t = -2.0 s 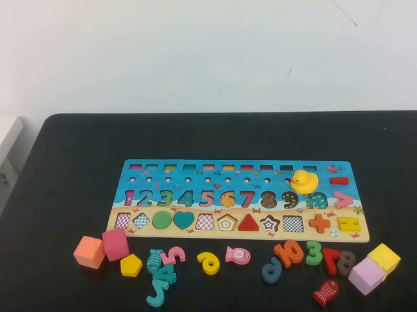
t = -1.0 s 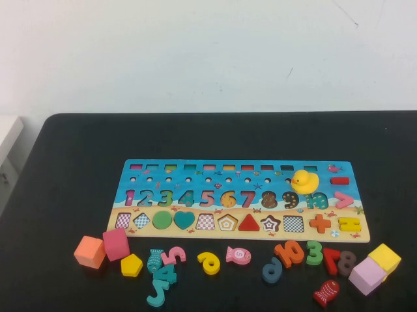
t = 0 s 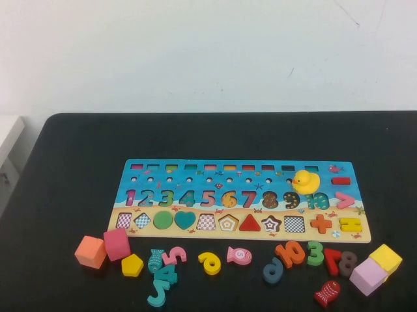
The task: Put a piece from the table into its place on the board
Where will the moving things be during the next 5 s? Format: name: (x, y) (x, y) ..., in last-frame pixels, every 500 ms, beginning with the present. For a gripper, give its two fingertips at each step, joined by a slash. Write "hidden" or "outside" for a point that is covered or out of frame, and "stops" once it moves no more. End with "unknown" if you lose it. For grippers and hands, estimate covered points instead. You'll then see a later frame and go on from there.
yellow pentagon piece: (132, 266) (132, 266) (132, 266) (132, 266) hidden (132, 266) (136, 267) hidden hidden hidden (227, 212)
teal fish piece: (154, 261) (154, 261) (154, 261) (154, 261) (154, 261) (155, 259) (155, 252) stops
robot's left gripper: outside (53, 297)/(54, 297) (68, 243)/(68, 243) (127, 270)/(127, 270) (122, 266)/(133, 277) (129, 268)/(155, 279) (133, 259)/(156, 269) (130, 248)/(147, 257) (188, 212)/(197, 228) (212, 202)/(218, 218) (237, 210)/(238, 227)

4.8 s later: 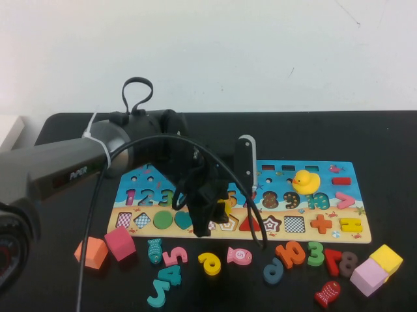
yellow pentagon piece: (222, 208) (235, 217) (233, 218) (231, 219) stops
robot's left gripper: (228, 203)/(230, 221) (245, 211)/(245, 229) (240, 210)/(240, 228) (239, 217)/(239, 235) (239, 215)/(240, 234) (240, 204)/(241, 228) (243, 209)/(243, 210) (253, 209)/(253, 209) (240, 217)/(240, 217) (241, 164)/(241, 164) (184, 186)/(184, 186)

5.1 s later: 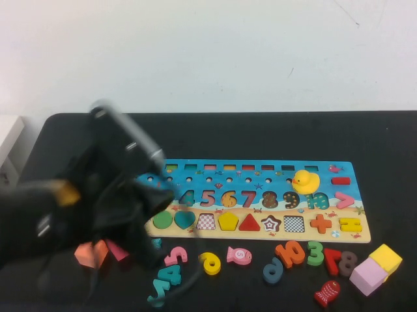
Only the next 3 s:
robot's left gripper: (170, 198)/(170, 198) (109, 273)/(109, 273) (30, 291)/(30, 291) outside outside stops

